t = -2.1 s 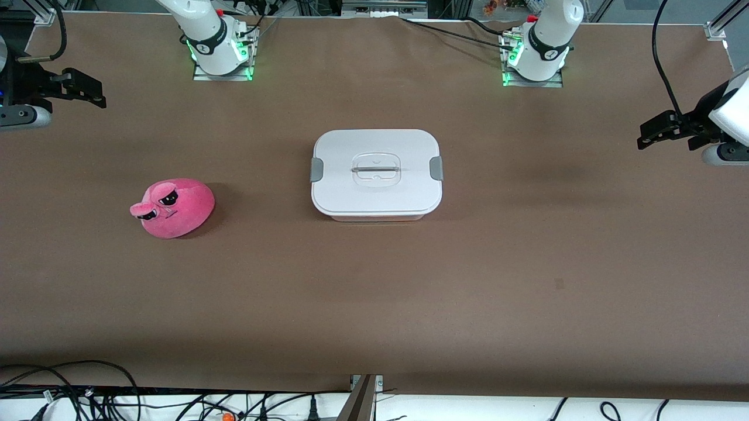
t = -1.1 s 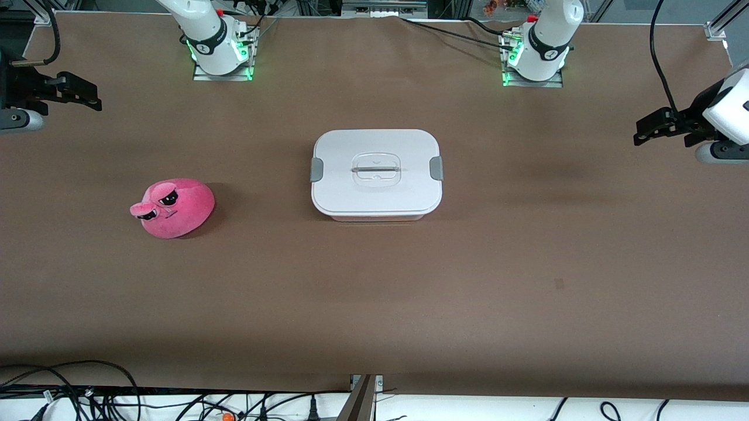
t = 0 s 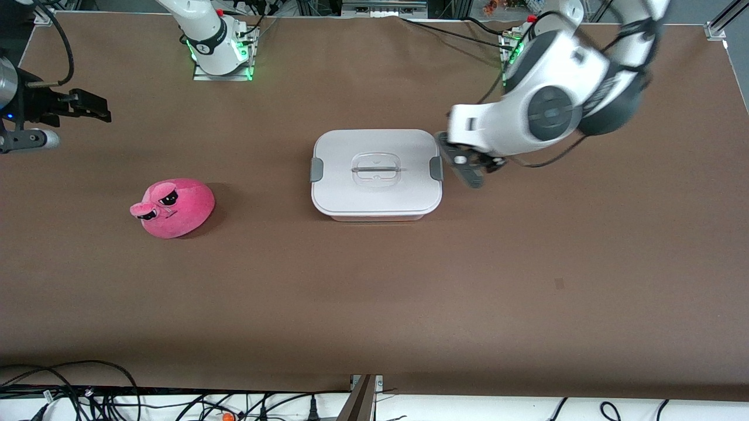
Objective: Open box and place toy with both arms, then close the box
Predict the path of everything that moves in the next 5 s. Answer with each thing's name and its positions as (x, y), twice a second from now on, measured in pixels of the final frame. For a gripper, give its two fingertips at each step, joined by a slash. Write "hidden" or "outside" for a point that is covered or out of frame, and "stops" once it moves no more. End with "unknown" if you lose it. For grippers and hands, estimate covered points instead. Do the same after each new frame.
pink plush toy: (174, 208) (174, 208) (174, 208) (175, 209) (176, 209) (182, 212) (189, 215) (193, 216) (212, 191) (268, 159) (297, 155)
white box lid with grey clips: (376, 172) (376, 172) (376, 172) (376, 172) (376, 172) (376, 172) (379, 173) (406, 166) (465, 168) (528, 174) (535, 175)
robot's left gripper: (453, 127)/(476, 158) (407, 127)/(418, 158) (404, 138)/(415, 170) (382, 145)/(392, 175) (382, 157)/(386, 167) (384, 161)/(385, 163) (383, 159)/(384, 160) (403, 150)/(404, 152) (466, 152)/(466, 154) (532, 164)/(532, 166) (543, 166)/(542, 169)
robot's right gripper: (59, 121)/(107, 117) (55, 138)/(101, 129) (91, 185)/(126, 168) (125, 195)/(154, 177) (137, 209)/(165, 190) (152, 225)/(180, 205) (175, 222)/(185, 215) (181, 221)/(185, 219) (200, 198)/(202, 195) (261, 162)/(264, 158) (310, 147)/(312, 144)

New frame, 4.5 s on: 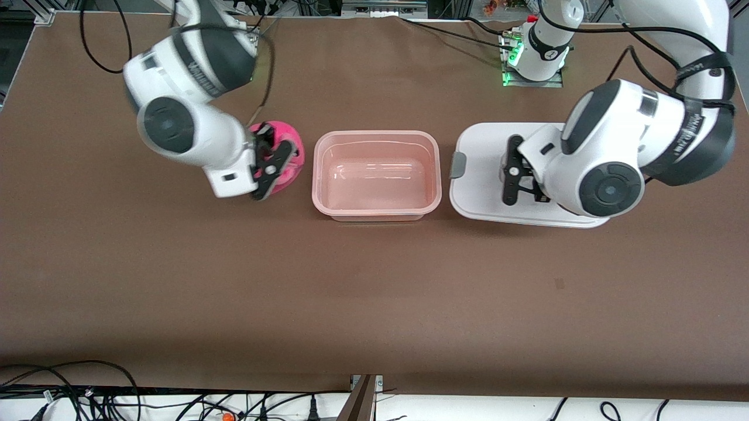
pink plush toy: (273, 157) (298, 155) (324, 154) (344, 164) (360, 184) hidden hidden hidden hidden hidden hidden
white box lid with grey clips: (532, 174) (535, 175) (538, 175) (537, 175) (534, 173) (478, 173) (421, 173) (377, 173) stops
robot's left gripper: (536, 165)/(535, 167) (543, 166)/(542, 169) (543, 166)/(543, 169) (543, 166)/(543, 169) (537, 164)/(536, 166) (460, 151)/(459, 153) (397, 163)/(396, 165) (380, 167)/(379, 169) (377, 169)/(377, 171) (380, 169)/(380, 171) (384, 169)/(384, 171)
robot's right gripper: (267, 160)/(269, 156) (312, 148)/(314, 145) (345, 156)/(350, 151) (352, 158)/(379, 139) (312, 151)/(348, 134) (163, 186)/(208, 182) (85, 186)/(131, 185) (49, 149)/(99, 150) (40, 134)/(90, 135) (31, 118)/(83, 117) (35, 116)/(87, 115)

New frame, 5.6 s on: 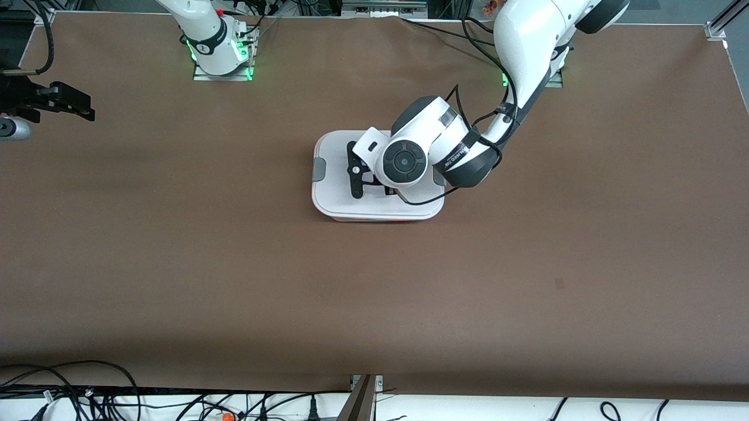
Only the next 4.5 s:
robot's left gripper: (385, 168)/(386, 170) (385, 167)/(385, 169) (382, 165)/(383, 167) (382, 165)/(382, 167) (382, 165)/(382, 167) (382, 164)/(383, 166) (382, 154)/(384, 172) (406, 136)/(418, 172) (491, 148)/(523, 180) (614, 161)/(666, 183)

